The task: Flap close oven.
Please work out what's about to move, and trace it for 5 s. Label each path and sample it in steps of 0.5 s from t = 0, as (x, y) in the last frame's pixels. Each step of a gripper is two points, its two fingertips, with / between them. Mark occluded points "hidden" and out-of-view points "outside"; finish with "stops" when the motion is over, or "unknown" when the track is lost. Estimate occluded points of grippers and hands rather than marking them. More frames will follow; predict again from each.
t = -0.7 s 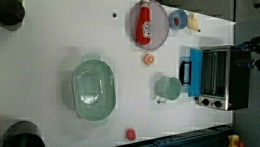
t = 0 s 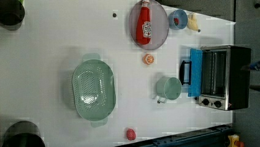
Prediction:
blue oven door with black handle: (194, 73) (194, 73) (194, 73) (194, 73) (194, 73) (194, 73) (194, 73) (196, 73) (210, 73) (215, 74) (215, 74)
robot gripper: (241, 69)/(247, 86) (216, 63)/(221, 79) (195, 60)/(200, 73) (190, 60)/(195, 73) (186, 61)/(189, 73) (181, 62)/(185, 73) (182, 62)/(186, 73) (188, 61)/(193, 73) (209, 53)/(214, 66) (221, 53)/(227, 64) (214, 54)/(223, 62)

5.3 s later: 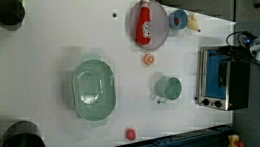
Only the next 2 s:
robot gripper: (210, 55)/(221, 61) (237, 46)/(246, 61) (244, 48)/(252, 67) (243, 56)/(251, 75) (242, 60)/(250, 79)

